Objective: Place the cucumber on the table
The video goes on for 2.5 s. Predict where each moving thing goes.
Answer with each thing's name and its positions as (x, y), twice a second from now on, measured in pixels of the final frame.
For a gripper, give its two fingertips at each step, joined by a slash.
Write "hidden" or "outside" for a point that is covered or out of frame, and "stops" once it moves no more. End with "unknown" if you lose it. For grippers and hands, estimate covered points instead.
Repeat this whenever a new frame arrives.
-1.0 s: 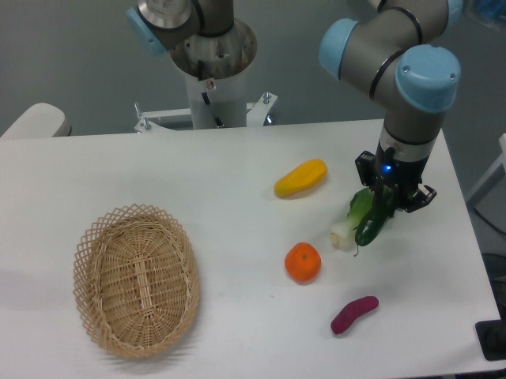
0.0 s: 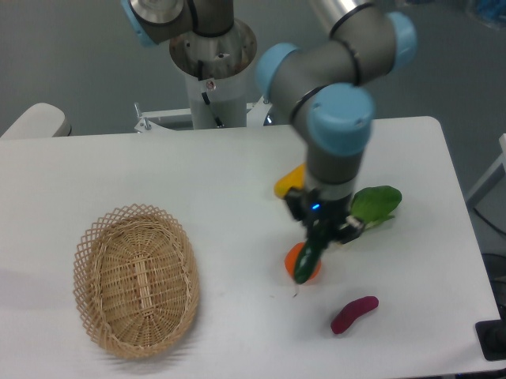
dark green cucumber: (311, 254) (260, 295) (244, 311) stops
gripper: (327, 241)/(315, 235) (268, 280)/(255, 277) (253, 294)/(240, 294) (249, 296)/(235, 294) (265, 297)/(227, 293) (294, 295)/(246, 294)

